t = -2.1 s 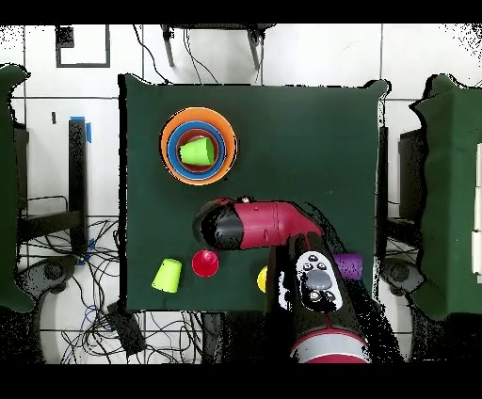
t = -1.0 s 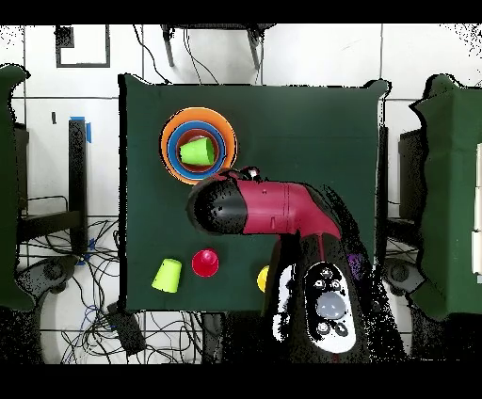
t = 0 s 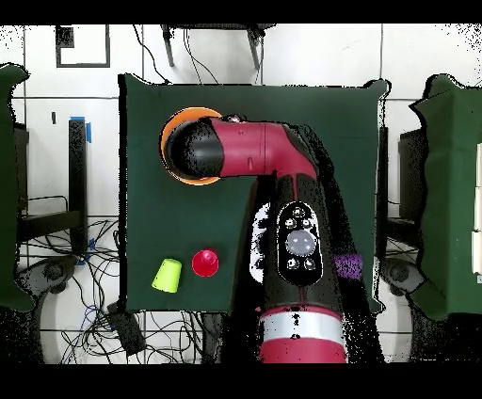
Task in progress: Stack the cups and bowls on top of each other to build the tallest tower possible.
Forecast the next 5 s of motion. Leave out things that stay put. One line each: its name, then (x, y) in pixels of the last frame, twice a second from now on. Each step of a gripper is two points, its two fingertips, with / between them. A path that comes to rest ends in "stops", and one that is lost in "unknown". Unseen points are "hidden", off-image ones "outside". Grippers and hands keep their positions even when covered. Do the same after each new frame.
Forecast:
gripper: (224, 126)/(224, 126) (223, 123)/(223, 123) (225, 123)/(226, 122) (219, 121)/(235, 116) (221, 115)/(238, 111) (219, 109)/(236, 107) (200, 115)/(217, 114) (185, 122)/(201, 121) (179, 128)/(195, 127) stops

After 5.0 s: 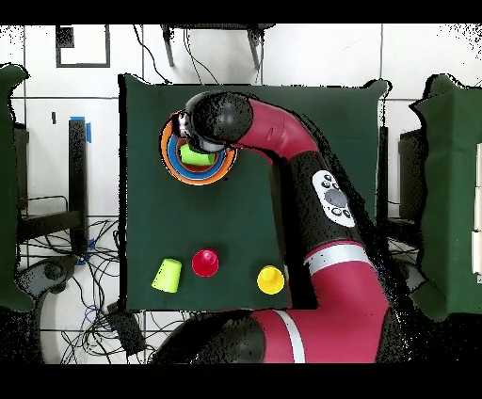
gripper: (180, 126)/(196, 125) (204, 129)/(220, 129) (230, 142)/(245, 142) (231, 158)/(245, 157) (215, 163)/(230, 161) (211, 159)/(226, 157) (210, 153)/(225, 151) (221, 150)/(235, 147) (227, 144)/(242, 140) (226, 139)/(241, 135) (212, 133)/(228, 129)

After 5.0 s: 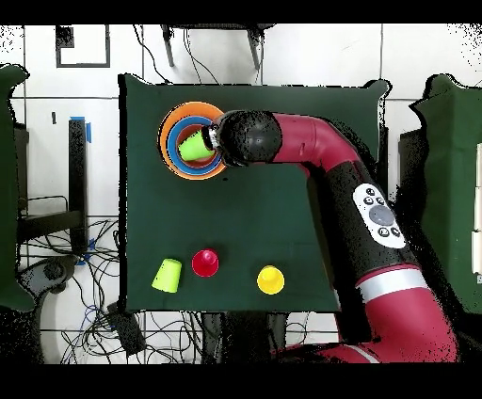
gripper: (211, 132)/(227, 128) (203, 134)/(219, 130) (205, 145)/(220, 141) (201, 148)/(216, 144) (192, 147)/(207, 143) (190, 148)/(204, 145) (191, 151)/(205, 147) (188, 154)/(202, 151) (185, 155)/(198, 151) (190, 151)/(192, 151) (190, 148)/(190, 148)

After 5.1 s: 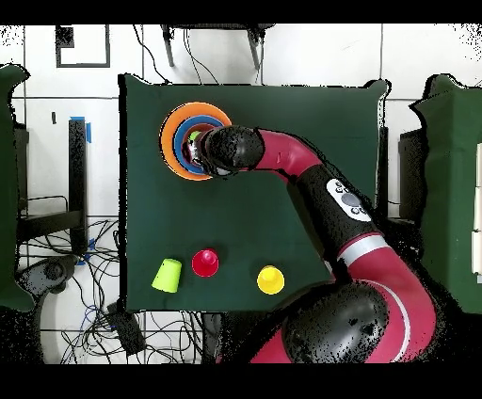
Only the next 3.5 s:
green plastic cup: (203, 145) (203, 144) hidden hidden (222, 144) (230, 146) (221, 152) hidden
gripper: (190, 148)/(190, 148) (191, 147)/(191, 147) (189, 145)/(189, 145) (201, 142)/(201, 142) (217, 138)/(217, 138) (233, 139)/(233, 139) (227, 152)/(227, 152) (219, 157)/(219, 157)

